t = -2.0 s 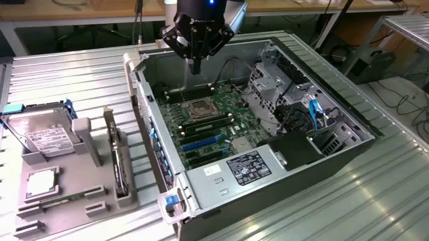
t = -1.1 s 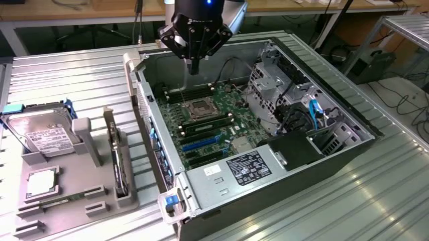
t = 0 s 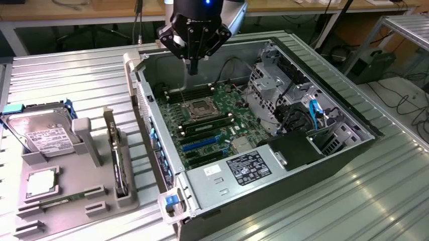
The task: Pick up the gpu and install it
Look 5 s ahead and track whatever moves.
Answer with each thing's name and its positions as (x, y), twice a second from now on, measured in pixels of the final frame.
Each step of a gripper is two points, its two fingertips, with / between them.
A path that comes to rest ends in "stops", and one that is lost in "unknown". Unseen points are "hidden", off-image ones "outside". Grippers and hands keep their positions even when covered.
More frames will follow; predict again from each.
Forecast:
gripper: (193, 71)/(192, 71) (192, 71)/(192, 71) (192, 71)/(192, 71) (191, 71)/(191, 71) (190, 71)/(189, 71) (188, 71)/(188, 71) (186, 72)/(185, 72) (184, 72)/(183, 72) (182, 72)/(181, 72) stops

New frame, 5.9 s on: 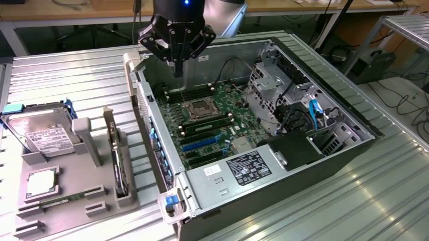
gripper: (178, 73)/(177, 73) (176, 73)/(176, 73) (175, 74)/(174, 74) (161, 76)/(160, 76) (156, 77)/(156, 77) (154, 77)/(154, 77) (152, 77)/(152, 77) (151, 78)/(150, 78) (148, 78)/(148, 78) (146, 78)/(146, 78) (144, 79)/(144, 79)

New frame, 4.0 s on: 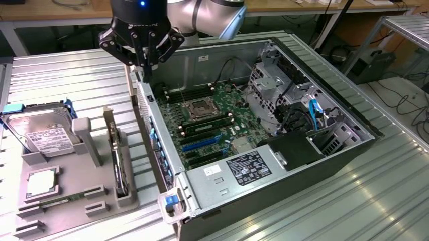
gripper: (148, 78)/(148, 78) (146, 78)/(146, 78) (144, 79)/(144, 79) (143, 79)/(142, 79) (140, 79)/(140, 79) (138, 80)/(137, 80) (136, 80)/(135, 80) (134, 81)/(134, 81) (130, 81)/(130, 81) (127, 82)/(126, 82) (125, 82)/(125, 82)

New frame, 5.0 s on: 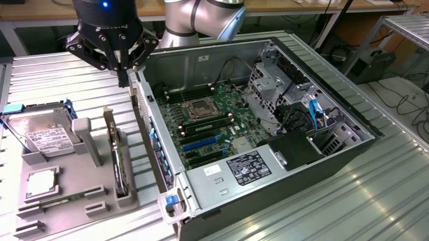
gripper: (125, 82)/(125, 82) (125, 83)/(125, 83) (125, 85)/(124, 85) (125, 86)/(125, 87) (125, 88)/(125, 88) (125, 90)/(125, 90) (125, 91)/(125, 92) (125, 93)/(125, 93) (125, 94)/(125, 94) stops

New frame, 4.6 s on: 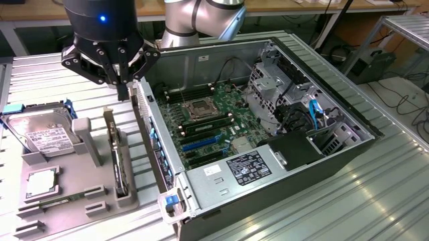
gripper: (125, 95)/(124, 95) (124, 97)/(124, 97) (124, 98)/(124, 98) (124, 99)/(124, 99) (124, 100)/(124, 100) (124, 102)/(124, 102) (124, 103)/(124, 103) (125, 105)/(124, 105) (125, 107)/(125, 107) (124, 110)/(124, 110) (123, 112)/(123, 112)

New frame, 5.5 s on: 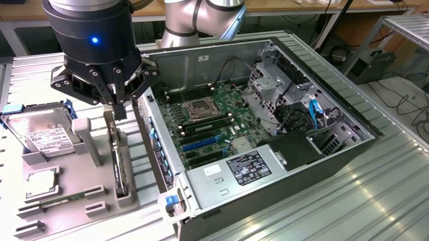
gripper: (122, 114)/(121, 114) (121, 115)/(121, 115) (121, 115)/(120, 115) (121, 115)/(120, 115) (123, 114)/(118, 115) (131, 112)/(109, 116) (131, 113)/(109, 117) (130, 114)/(108, 118) (129, 116)/(107, 119) stops

